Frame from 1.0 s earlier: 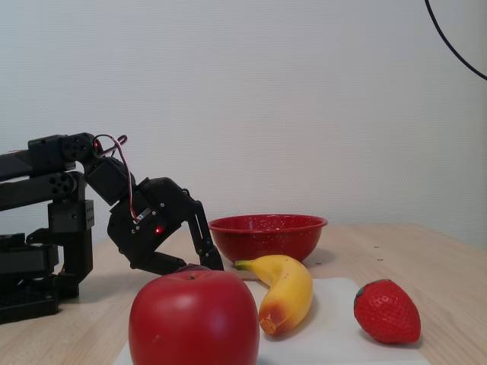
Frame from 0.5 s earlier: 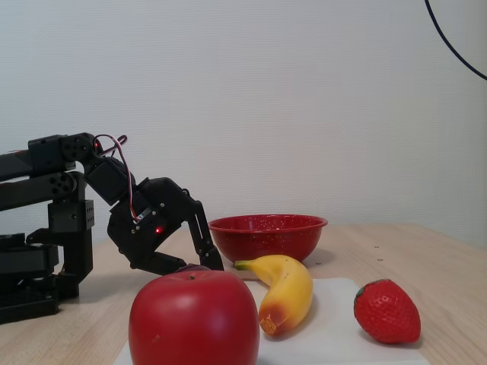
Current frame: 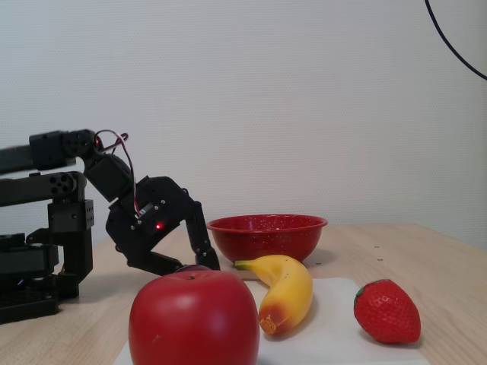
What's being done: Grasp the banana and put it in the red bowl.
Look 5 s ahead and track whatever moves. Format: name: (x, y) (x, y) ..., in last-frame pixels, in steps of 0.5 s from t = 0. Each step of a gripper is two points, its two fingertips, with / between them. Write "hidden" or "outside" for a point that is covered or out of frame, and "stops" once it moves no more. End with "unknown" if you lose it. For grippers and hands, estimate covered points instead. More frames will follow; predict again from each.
yellow banana: (284, 292) (284, 292) (284, 292) (284, 292) (284, 292) (284, 292) (284, 292) (285, 292) (285, 291) (270, 253) (245, 191)
black robot gripper: (202, 283)/(215, 279) (179, 254)/(194, 249) (184, 219)/(199, 216) (193, 218)/(244, 211) (207, 236)/(280, 226) (223, 260)/(306, 251) (239, 281)/(327, 273) (250, 289)/(323, 283) (261, 297)/(320, 294) (251, 264)/(305, 260) (226, 206)/(283, 196)

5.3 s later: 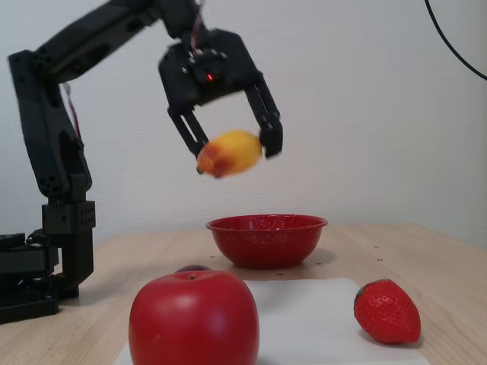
yellow banana: (230, 153) (236, 145) (245, 161) (267, 201) (281, 217) (273, 219) stops
black robot gripper: (211, 170)/(269, 157) (225, 164)/(266, 145) (238, 179)/(268, 157) (238, 214)/(271, 192) (235, 213)/(269, 192) (245, 195)/(269, 180) (253, 189)/(269, 179) (262, 207)/(273, 197) (264, 239)/(273, 227) (233, 268)/(244, 261) (209, 282)/(223, 279)

